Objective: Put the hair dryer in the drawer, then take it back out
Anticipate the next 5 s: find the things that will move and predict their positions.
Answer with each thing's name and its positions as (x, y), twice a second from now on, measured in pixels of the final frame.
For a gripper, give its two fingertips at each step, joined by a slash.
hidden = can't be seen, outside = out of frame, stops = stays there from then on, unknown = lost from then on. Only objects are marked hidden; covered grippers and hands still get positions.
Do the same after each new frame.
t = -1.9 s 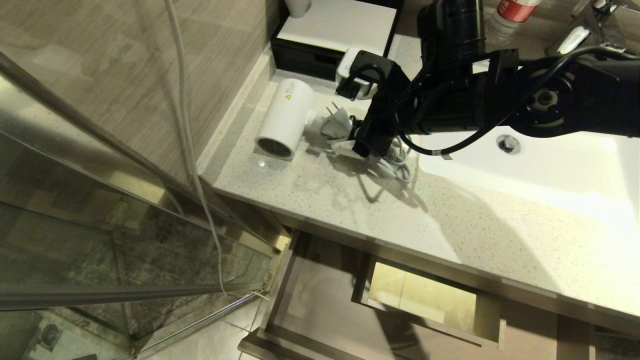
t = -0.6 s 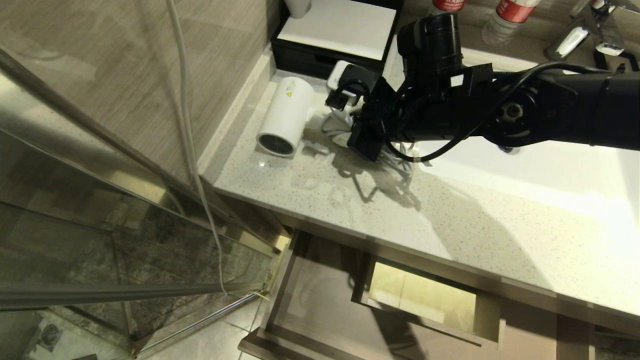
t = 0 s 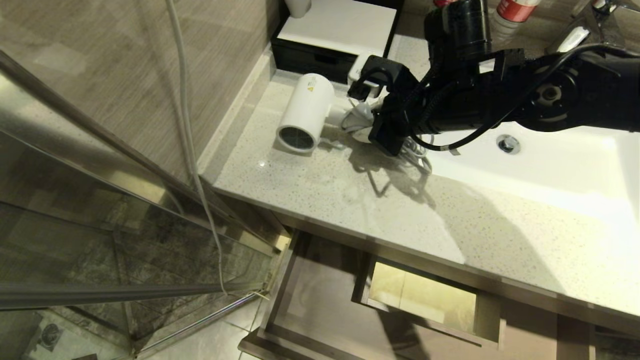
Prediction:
white hair dryer: (338, 127) (373, 114) (407, 101) (450, 91) (500, 87) (551, 98) (597, 120) (629, 141) (631, 159) (633, 175) (632, 181)
wooden drawer: (425, 322) (425, 322) (425, 322) (422, 305) (420, 285) (418, 265) (415, 247) (413, 230) (412, 219) (411, 208) (415, 205)
robot's right gripper: (350, 129)/(362, 106) (383, 115)/(397, 93) (422, 101)/(437, 78) (463, 91)/(481, 67) (513, 89)/(535, 63) (584, 109)/(613, 81) outside outside outside outside outside

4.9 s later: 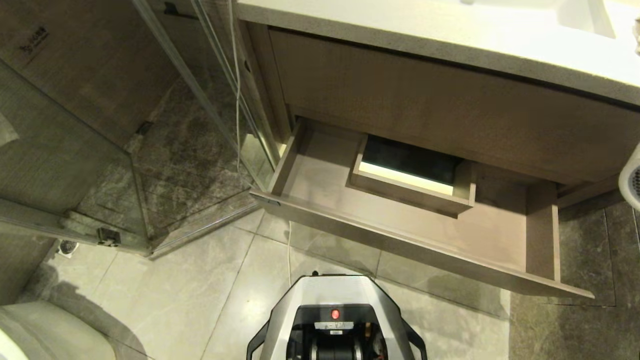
white hair dryer: (632, 180) (628, 189) (626, 191) (625, 191) (623, 192) (617, 198) (610, 201) (602, 205) (597, 209) (597, 206) (599, 192)
wooden drawer: (414, 205) (421, 202) (427, 204) (434, 205) (440, 207) (443, 213) (442, 214) stops

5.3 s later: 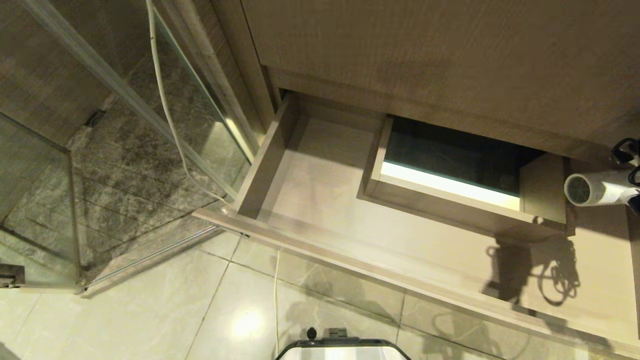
white hair dryer: (605, 193) (604, 192) (602, 190) (602, 213) (601, 239) (602, 261) stops
robot's right gripper: outside outside outside outside outside (636, 219)/outside outside (624, 185)/(626, 184) (591, 212)/(593, 211) (611, 228)/(612, 227) (606, 237)/(608, 236)

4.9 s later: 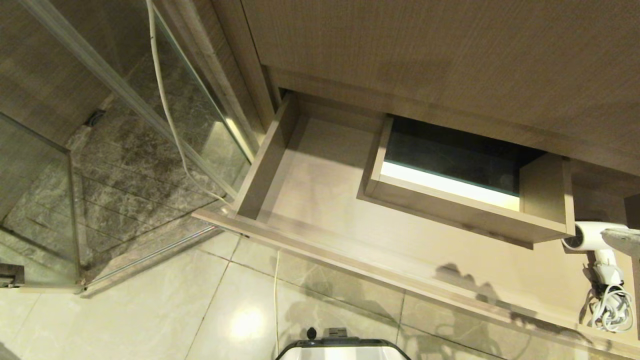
white hair dryer: (604, 265) (604, 265) (604, 265) (604, 265) (604, 265) (604, 265) (604, 264) (602, 247) hidden hidden hidden
wooden drawer: (440, 217) (440, 217) (440, 217) (440, 217) (440, 217) (440, 217) (440, 216) (442, 205) (447, 185) (452, 162) (455, 151)
robot's right gripper: (609, 230)/(611, 229) (615, 267)/(617, 266) (621, 280)/(623, 279) (626, 354)/(628, 353) outside outside (516, 332)/(517, 331) (492, 294)/(494, 293) (482, 205)/(483, 205) (494, 202)/(495, 202) (526, 242)/(528, 241)

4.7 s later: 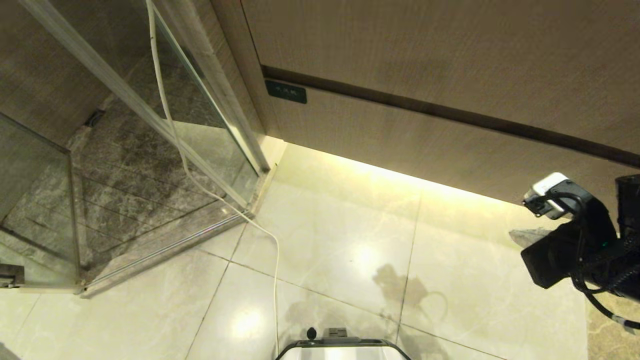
wooden drawer: (455, 151) (455, 151) (455, 151) (455, 151) (455, 151) (455, 151) (455, 151) (455, 151) (455, 151) (453, 151) (410, 142)
robot's right gripper: (510, 230)/(511, 229) (544, 257)/(545, 256) (584, 291)/(586, 291) outside outside stops

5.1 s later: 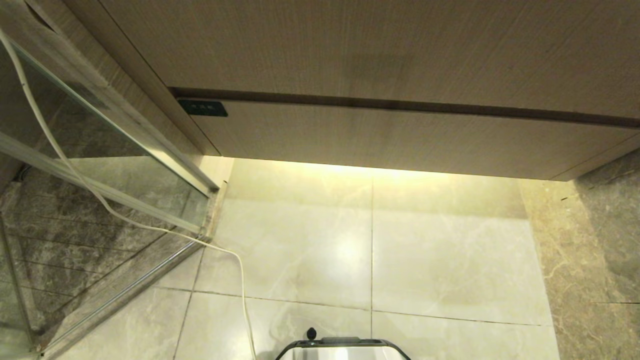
robot's right gripper: outside outside outside outside outside outside (489, 170)/(511, 128) (446, 190)/(462, 139) (419, 174)/(440, 122) (412, 163)/(433, 114) (410, 154)/(432, 107)

